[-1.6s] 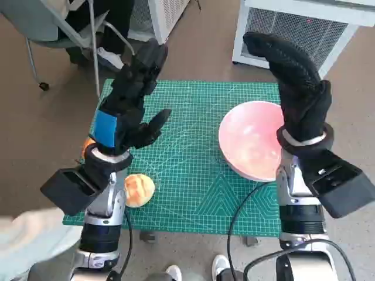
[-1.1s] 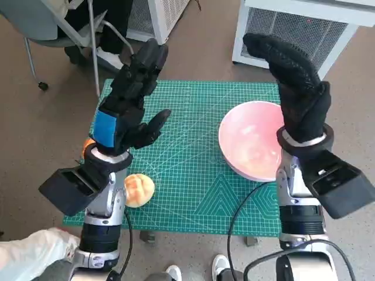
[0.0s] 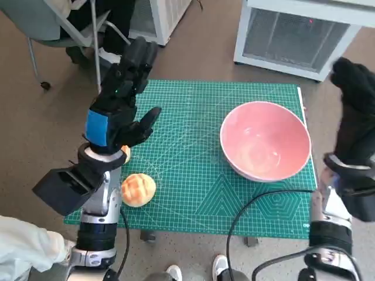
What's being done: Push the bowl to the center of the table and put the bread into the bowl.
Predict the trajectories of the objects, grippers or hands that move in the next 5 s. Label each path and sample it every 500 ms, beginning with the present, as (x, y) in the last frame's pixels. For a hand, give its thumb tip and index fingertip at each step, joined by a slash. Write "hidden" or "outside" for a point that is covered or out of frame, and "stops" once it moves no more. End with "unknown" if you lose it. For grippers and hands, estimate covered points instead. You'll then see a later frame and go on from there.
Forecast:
pink bowl: (264, 141) (264, 141) (264, 141) (252, 141) (240, 140) (225, 139) (217, 138) stops
hand on the left: (159, 109)/(155, 44) (158, 108)/(153, 44) (156, 108)/(151, 43) (152, 107)/(146, 42) (148, 105)/(142, 40) (145, 107)/(137, 42) (135, 111)/(125, 47) (118, 118)/(111, 55) (96, 125)/(96, 66) (93, 134)/(99, 82) (96, 145)/(107, 100)
hand on the right: (373, 100)/(339, 62) (369, 115)/(335, 87) (364, 131)/(330, 111) (340, 120)/(310, 106) (316, 109)/(290, 101) (296, 97)/(271, 93) (285, 90)/(261, 88) (293, 80)/(262, 72) (316, 61)/(267, 37) (322, 67)/(263, 35) (323, 81)/(256, 40)

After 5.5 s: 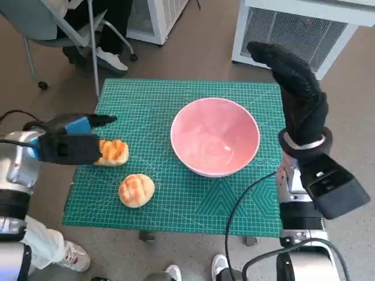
oblong bread loaf: (105, 153) (105, 153) (105, 153) (109, 149) (130, 107) (159, 72) (199, 99) (209, 118) (212, 136) (213, 143) (213, 143)
hand on the left: (98, 156)/(115, 118) (103, 161)/(122, 131) (105, 163)/(124, 138) (110, 159)/(127, 134) (131, 123)/(150, 92) (159, 92)/(182, 57) (191, 115)/(220, 89) (201, 129)/(230, 103) (195, 136)/(232, 96) (165, 144)/(205, 94) (133, 169)/(168, 121)
hand on the right: (323, 94)/(250, 46) (322, 97)/(248, 49) (323, 96)/(248, 49) (325, 97)/(249, 50) (329, 96)/(251, 48) (333, 96)/(254, 46) (337, 101)/(257, 49) (340, 105)/(260, 52) (338, 106)/(259, 53) (337, 107)/(258, 54) (335, 107)/(257, 56)

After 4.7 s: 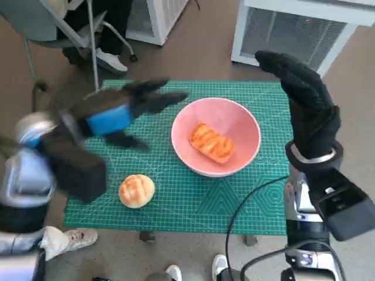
round bread bun: (137, 190) (137, 190) (137, 190) (140, 189) (142, 186) (156, 154) (174, 114) (191, 104) (208, 114) (224, 125) (224, 125)
hand on the left: (148, 148)/(187, 95) (122, 183)/(155, 138) (127, 196)/(156, 157) (136, 200)/(162, 165) (138, 198)/(159, 172) (151, 168)/(173, 141) (167, 130)/(191, 100) (181, 118)/(207, 85) (194, 123)/(223, 86) (207, 128)/(238, 87) (195, 118)/(212, 67)
hand on the right: (336, 108)/(257, 55) (333, 107)/(256, 56) (330, 103)/(253, 55) (333, 102)/(254, 54) (336, 105)/(255, 54) (335, 104)/(255, 54) (333, 103)/(255, 54) (333, 103)/(255, 54) (332, 104)/(255, 55) (332, 105)/(254, 55) (333, 97)/(255, 48)

